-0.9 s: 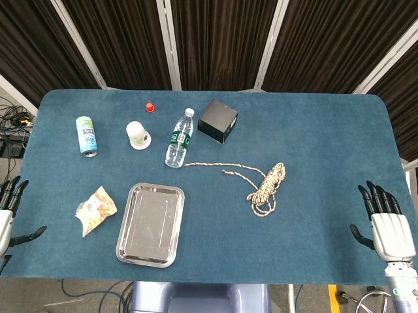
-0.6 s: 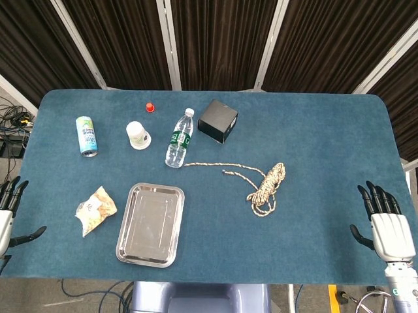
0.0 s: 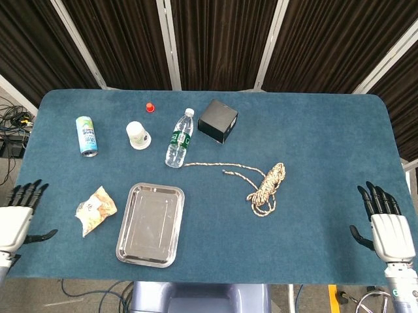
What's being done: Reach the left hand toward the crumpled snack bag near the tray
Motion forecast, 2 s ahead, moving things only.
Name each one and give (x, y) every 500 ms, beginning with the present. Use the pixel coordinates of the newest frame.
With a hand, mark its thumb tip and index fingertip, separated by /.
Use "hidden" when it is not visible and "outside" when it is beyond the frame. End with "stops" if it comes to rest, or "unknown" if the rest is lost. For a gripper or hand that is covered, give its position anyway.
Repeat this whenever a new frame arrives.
crumpled snack bag: (95, 210) (95, 210) (97, 209) (110, 209) (118, 209)
left robot hand: (57, 231)/(48, 185) (80, 228)/(79, 185) (95, 220)/(92, 194) (109, 219)/(105, 194) (118, 219)/(112, 194)

